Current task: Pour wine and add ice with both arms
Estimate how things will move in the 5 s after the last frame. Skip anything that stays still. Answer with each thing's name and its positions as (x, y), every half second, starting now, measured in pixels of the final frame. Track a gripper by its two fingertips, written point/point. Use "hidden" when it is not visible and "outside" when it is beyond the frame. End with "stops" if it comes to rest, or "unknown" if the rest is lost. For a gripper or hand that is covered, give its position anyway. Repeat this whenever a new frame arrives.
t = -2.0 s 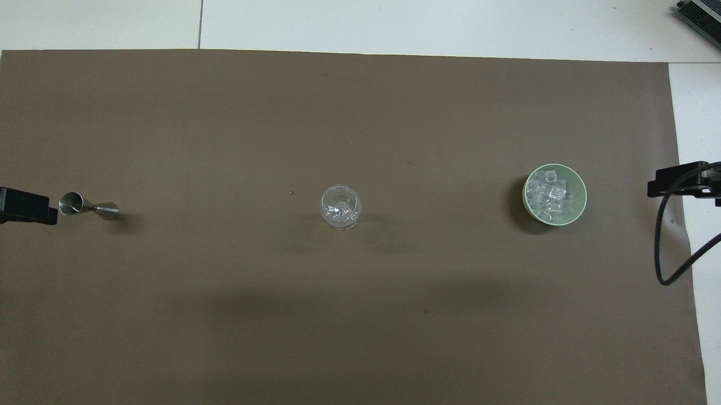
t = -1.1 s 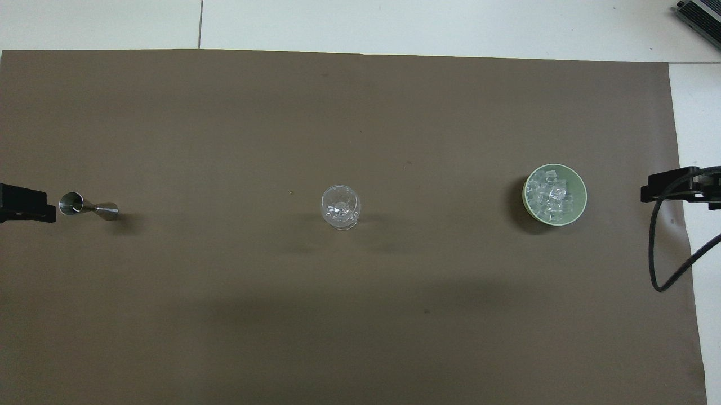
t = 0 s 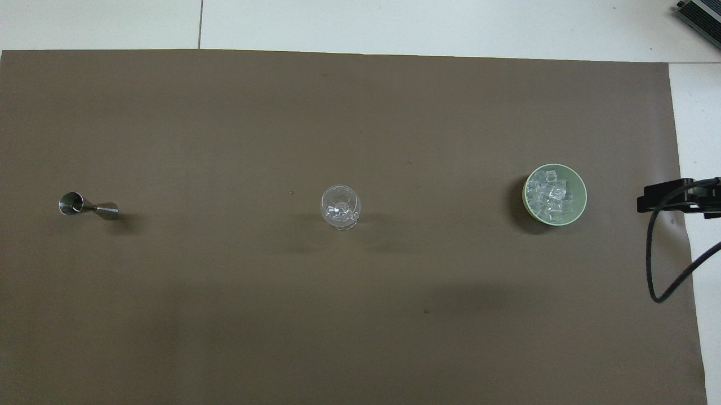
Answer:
robot's left gripper: outside outside outside outside outside outside outside outside outside/(2, 254) outside/(23, 252) (17, 213)/(45, 249)

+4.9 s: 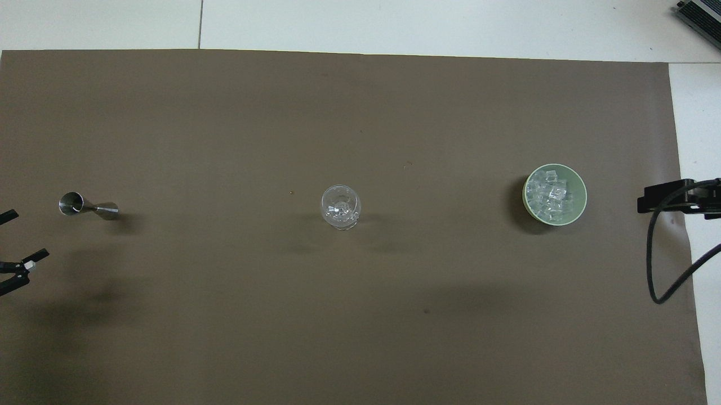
robot's left gripper: (14, 213)/(42, 249) (37, 214)/(65, 246) (45, 208)/(73, 239) (54, 204)/(82, 233) (59, 199)/(88, 227) (65, 199)/(94, 225) (74, 198)/(102, 224) (74, 197)/(103, 222) (77, 196)/(106, 221) stops

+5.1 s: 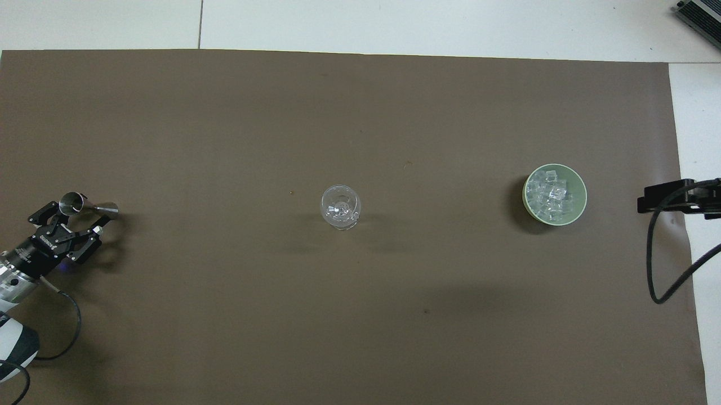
steel jigger: (89, 207) (89, 207) (89, 207) (89, 207) (88, 206) (87, 205) (85, 203) (83, 192) (108, 166) (161, 158) (219, 165)
robot's left gripper: (83, 196)/(106, 216) (86, 196)/(105, 212) (87, 197)/(103, 210) (87, 196)/(102, 209) (90, 198)/(99, 206) (91, 199)/(98, 205) (89, 197)/(96, 203) (88, 185)/(95, 192) (111, 158)/(120, 165) (166, 147)/(175, 154) (219, 160)/(228, 168)

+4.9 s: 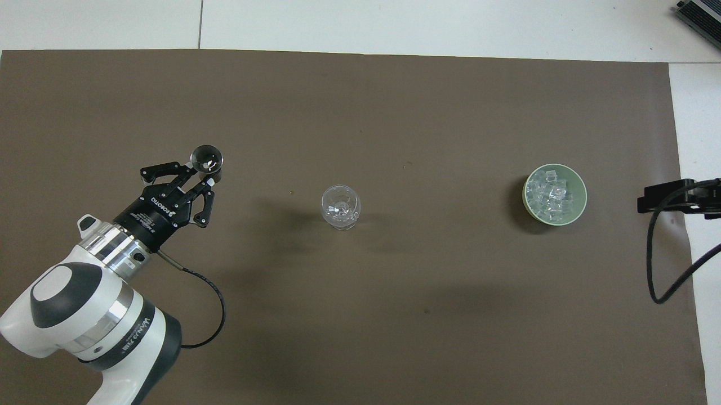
steel jigger: (206, 163) (258, 172) (293, 178) (307, 171) (309, 178) (308, 182) (307, 185) (306, 188) stops
robot's left gripper: (208, 157)/(217, 164) (249, 166)/(258, 174) (278, 171)/(286, 180) (289, 162)/(296, 171) (294, 167)/(301, 177) (296, 172)/(302, 181) (296, 173)/(301, 182) (299, 177)/(304, 187) stops

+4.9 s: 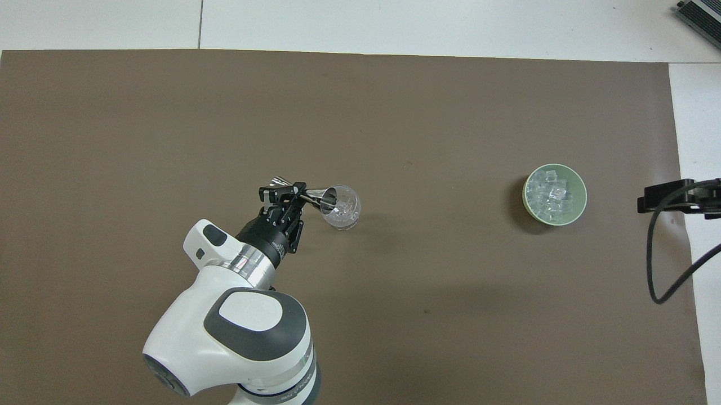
steel jigger: (304, 194) (303, 190) (304, 188) (304, 186) (308, 187) (310, 186) (310, 183) (308, 177) (308, 176) stops
robot's left gripper: (301, 182)/(304, 191) (299, 178)/(301, 187) (301, 176)/(303, 185) (301, 172)/(303, 182) (306, 172)/(307, 181) (309, 173)/(309, 182) (308, 169)/(307, 177) (307, 163)/(306, 171) (308, 163)/(305, 171) (309, 160)/(305, 167) (310, 156)/(305, 162)

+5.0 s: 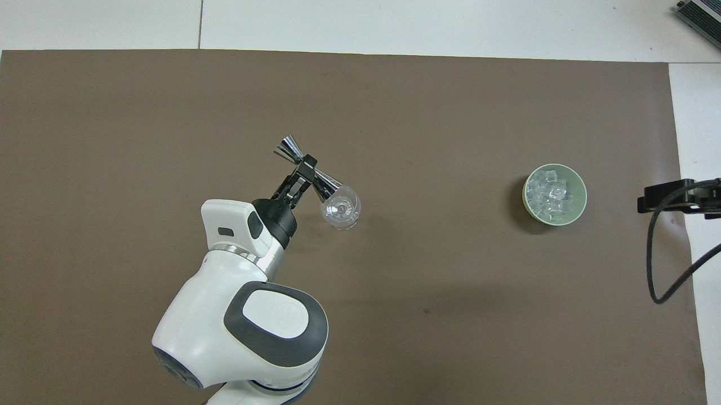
steel jigger: (309, 170) (312, 171) (278, 160) (192, 138) (137, 157) (83, 178) (63, 201) (73, 213) (76, 217) (75, 213) (73, 208)
robot's left gripper: (310, 156)/(305, 162) (317, 159)/(312, 165) (294, 150)/(290, 158) (184, 123)/(188, 133) (125, 149)/(134, 157) (79, 178)/(91, 182) (62, 198)/(74, 201) (74, 210)/(84, 212) (77, 212)/(87, 214) (78, 210)/(87, 212) (75, 203)/(84, 205)

